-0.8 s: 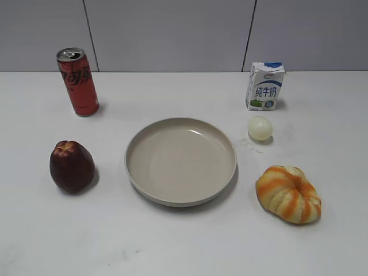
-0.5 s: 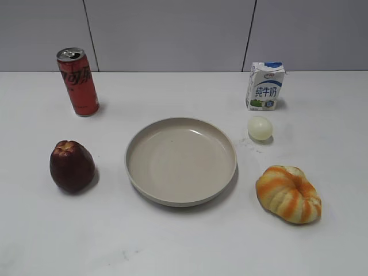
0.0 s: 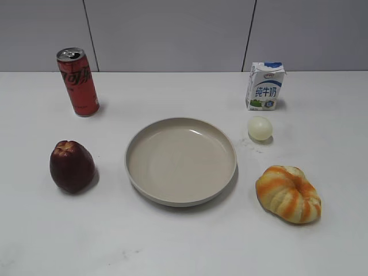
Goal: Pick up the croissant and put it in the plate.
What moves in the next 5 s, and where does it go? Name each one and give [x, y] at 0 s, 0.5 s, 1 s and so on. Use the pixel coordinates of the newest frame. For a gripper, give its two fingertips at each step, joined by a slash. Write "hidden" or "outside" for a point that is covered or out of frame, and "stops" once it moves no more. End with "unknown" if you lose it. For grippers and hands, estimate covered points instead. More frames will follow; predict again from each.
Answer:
orange-striped croissant: [288, 194] [288, 194] [288, 194] [288, 195] [280, 192] [242, 179] [204, 165] [192, 160] stops
robot's right gripper: outside outside [338, 163]/outside [270, 182]/[296, 175] [276, 189]/[282, 187] [224, 112]/[230, 109] [177, 148]/[185, 144] [167, 131]/[192, 117] [245, 70]/[272, 62] [313, 75]/[345, 71] outside

